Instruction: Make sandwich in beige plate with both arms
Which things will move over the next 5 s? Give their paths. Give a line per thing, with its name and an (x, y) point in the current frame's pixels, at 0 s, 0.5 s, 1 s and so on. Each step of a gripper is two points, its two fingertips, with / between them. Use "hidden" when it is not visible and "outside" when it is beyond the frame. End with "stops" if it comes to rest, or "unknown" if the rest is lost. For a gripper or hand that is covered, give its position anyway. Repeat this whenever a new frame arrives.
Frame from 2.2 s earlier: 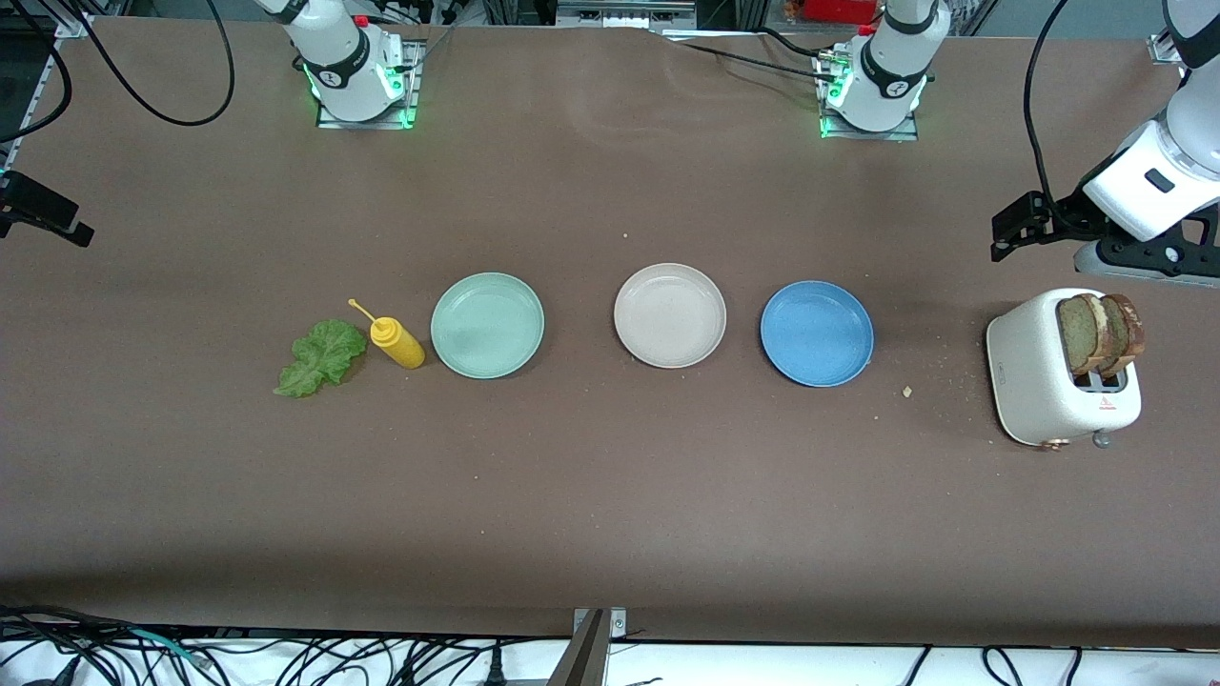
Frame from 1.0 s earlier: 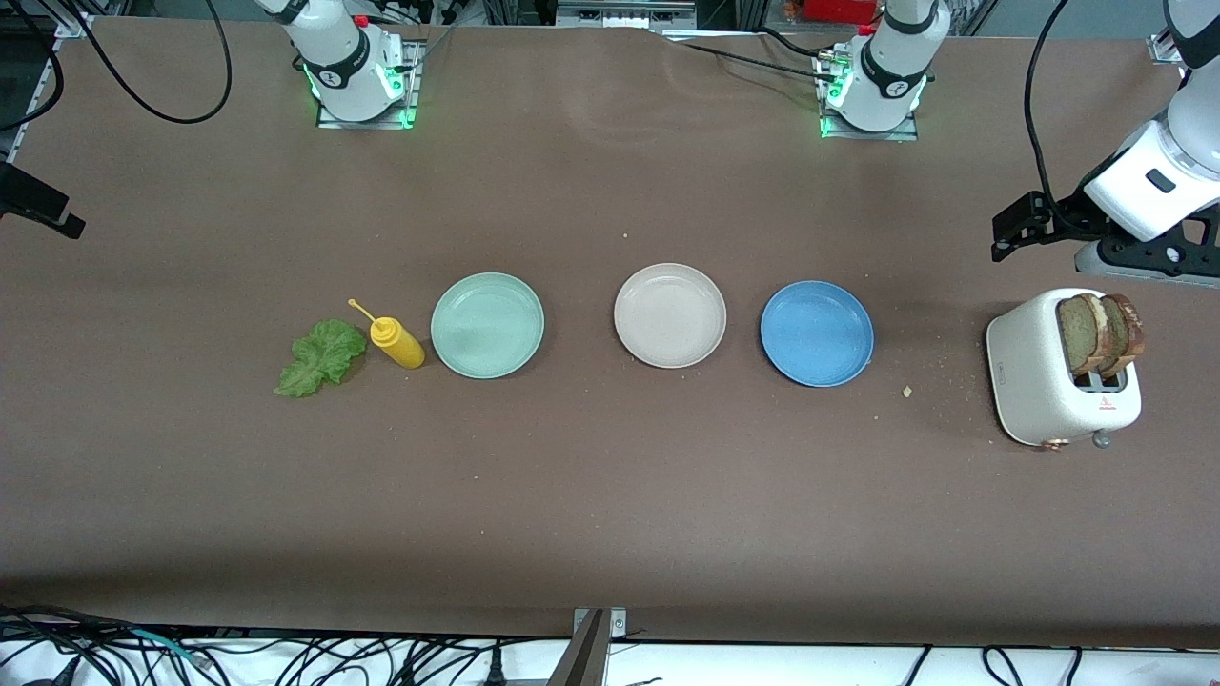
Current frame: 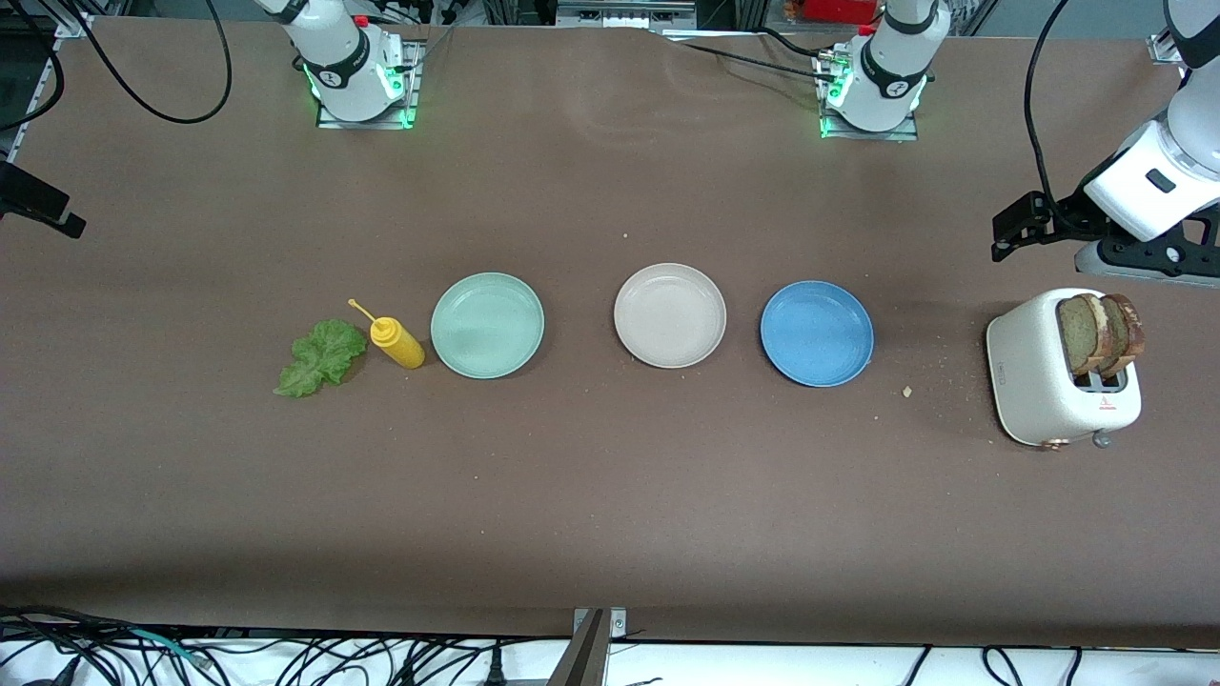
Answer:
robot's left gripper: (996, 255)/(1073, 264) (997, 255)/(1073, 264) (997, 255)/(1073, 264) (997, 255)/(1073, 264) (997, 255)/(1073, 264) (997, 255)/(1073, 264) (997, 255)/(1073, 264) (997, 255)/(1073, 264) (997, 255)/(1073, 264) (1004, 258)/(1080, 266) (1023, 270)/(1096, 275)

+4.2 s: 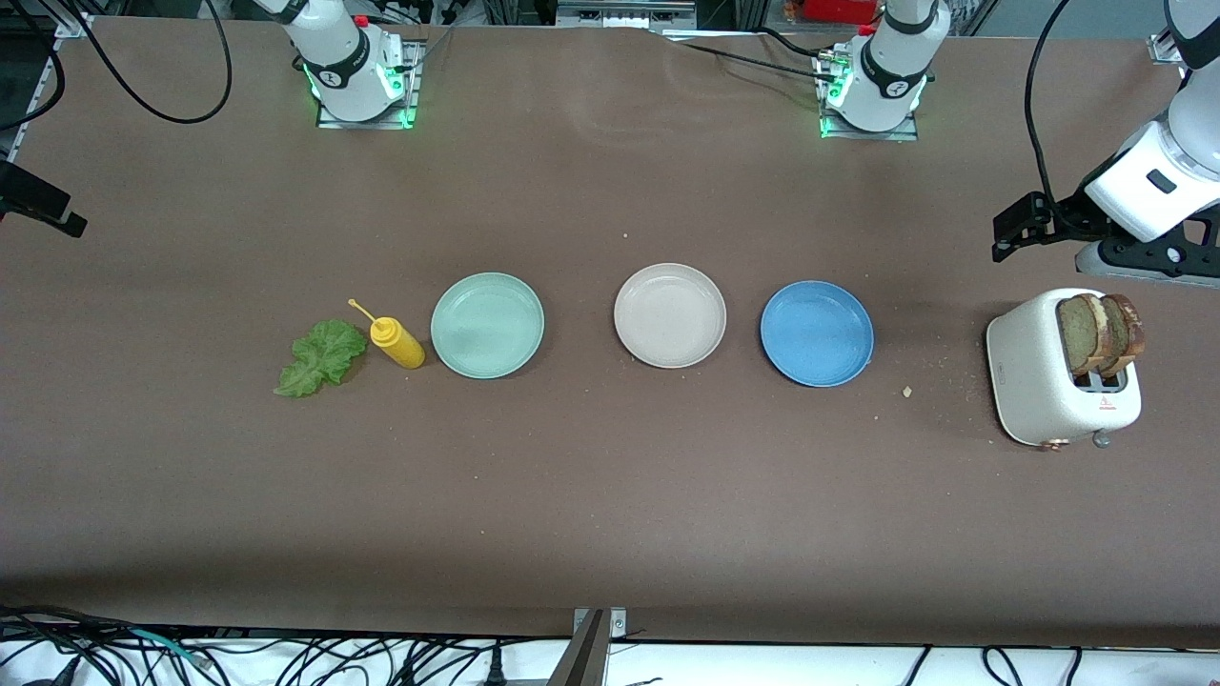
bread slice: (1081, 337) (1081, 337) (1081, 337) (1081, 337) (1081, 337) (1081, 337) (1081, 337) (1081, 336) (1092, 327) (1105, 303) (1034, 285)
robot's left gripper: (997, 255)/(1073, 264) (1014, 262)/(1088, 269) (1031, 290)/(1104, 292) (1064, 341)/(1137, 346) (1058, 344)/(1126, 349) (1049, 331)/(1113, 334) (1058, 329)/(1097, 330) (1081, 328)/(1089, 328) (1107, 318)/(1112, 318) (1138, 289)/(1144, 289) (1059, 271)/(1066, 272)

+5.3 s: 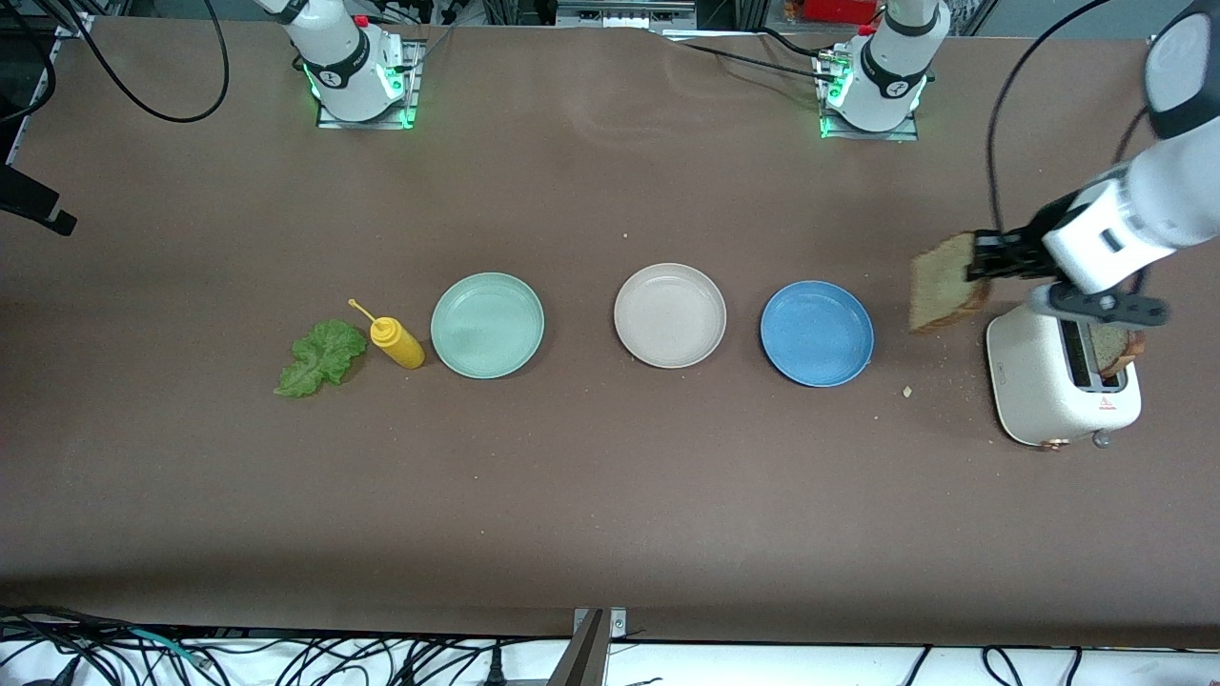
bread slice: (947, 282) (794, 295) (692, 309) (676, 316) stops
robot's left gripper: (961, 274)/(966, 275) (781, 301)/(785, 302) (706, 320)/(709, 320) (693, 314)/(695, 315) (693, 309)/(699, 315) (709, 305)/(728, 326) (756, 306)/(787, 333) (838, 295)/(888, 321) (926, 292)/(993, 316) (945, 286)/(1016, 307) (955, 288)/(1026, 307)
robot's right gripper: outside/(67, 227) outside/(44, 221) outside/(39, 219) outside/(40, 219) outside/(42, 219) outside/(43, 219) outside/(54, 220) (23, 254)/(100, 243) (185, 372)/(239, 347) (241, 433)/(274, 391) (325, 435)/(335, 378)

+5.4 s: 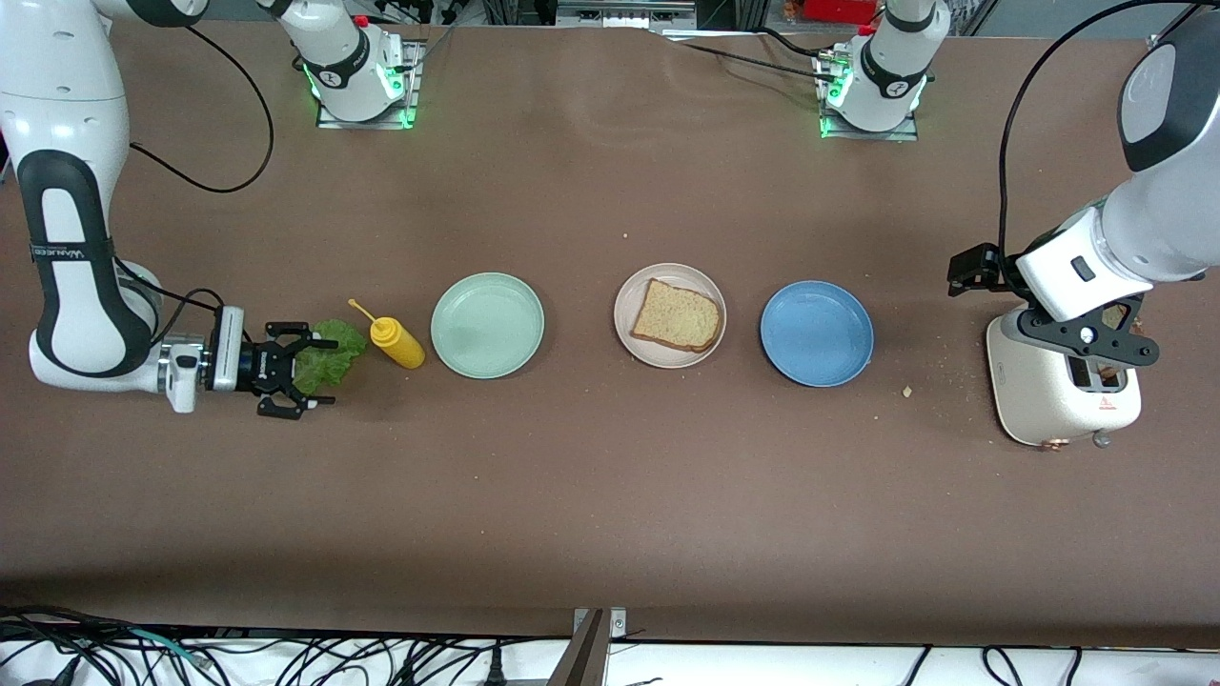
yellow mustard bottle: (395, 341) (395, 341) (394, 346) (392, 354) (391, 362) (375, 334) (426, 296) (492, 279) (560, 264) (582, 276) (587, 284)
robot's right gripper: (334, 399)/(336, 348) (361, 371)/(363, 325) (391, 377)/(395, 330) (406, 380)/(410, 347) (402, 381)/(403, 364) (374, 353)/(375, 342) (406, 307)/(408, 296) (480, 272)/(484, 262) (544, 256)/(548, 247) (555, 279)/(558, 271) (560, 284)/(563, 277)

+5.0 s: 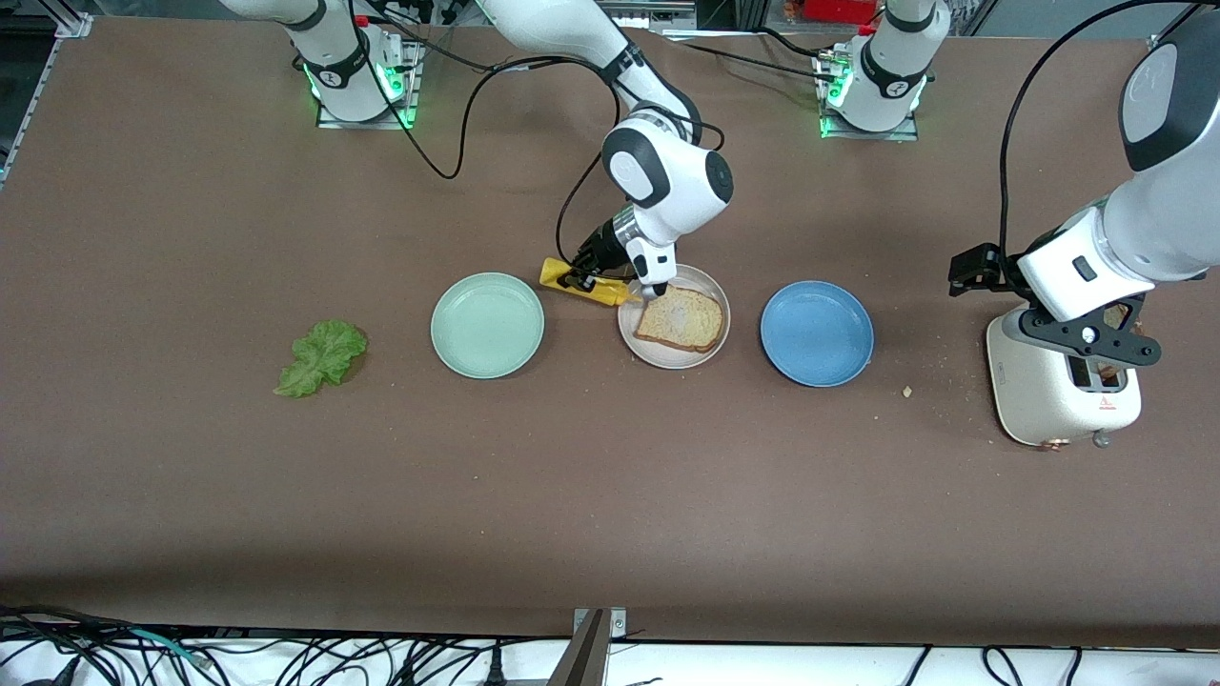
yellow mustard bottle: (587, 284) (575, 290) (535, 305) (434, 337) (384, 361) (384, 351) (389, 337) (392, 329) stops
robot's right gripper: (560, 284)/(563, 277) (558, 288)/(562, 281) (497, 295)/(504, 285) (415, 333)/(418, 322) (394, 372)/(394, 361) (386, 362)/(384, 351) (406, 342)/(404, 333) (402, 334)/(401, 324) (409, 330)/(408, 320) (398, 352)/(398, 320) (339, 364)/(338, 315)

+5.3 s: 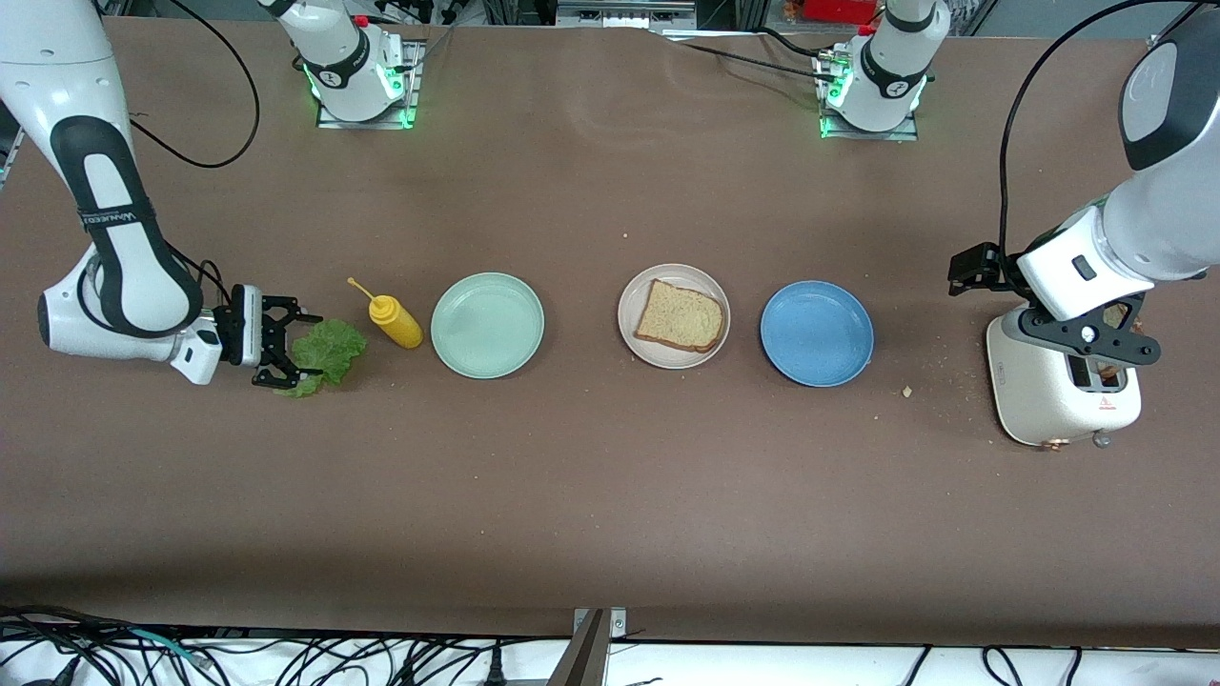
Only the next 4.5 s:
green lettuce leaf: (320, 358) (299, 360) (277, 362) (256, 364) (370, 341) (489, 318) (607, 295) (669, 317) (678, 329) (682, 332)
robot's right gripper: (318, 370)/(318, 321) (325, 375)/(325, 330) (312, 371)/(312, 355) (255, 347)/(256, 342) (281, 296)/(282, 289) (421, 252)/(424, 246) (621, 279)/(625, 274) (688, 309)/(692, 305) (689, 323)/(694, 320) (691, 324)/(695, 321)

